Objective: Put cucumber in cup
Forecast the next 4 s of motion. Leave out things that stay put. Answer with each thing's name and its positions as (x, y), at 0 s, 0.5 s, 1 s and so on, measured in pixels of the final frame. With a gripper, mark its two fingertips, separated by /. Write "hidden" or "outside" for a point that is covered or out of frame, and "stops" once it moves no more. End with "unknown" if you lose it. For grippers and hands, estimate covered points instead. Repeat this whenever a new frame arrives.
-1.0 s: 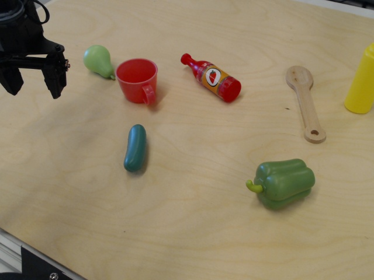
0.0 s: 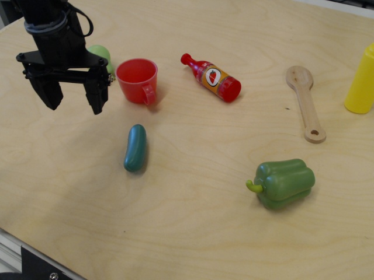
teal toy cucumber: (136, 148) (136, 148) (136, 148) (136, 149) (139, 153) (134, 127) (125, 77) (129, 63) (134, 69)
black robot gripper: (53, 109)/(97, 114) (77, 128)/(121, 134) (101, 146)/(145, 154) (121, 162)/(163, 171) (126, 170)/(155, 175) (121, 146)/(147, 148) (113, 96)/(141, 93) (119, 81)/(144, 77) (124, 86)/(148, 82)

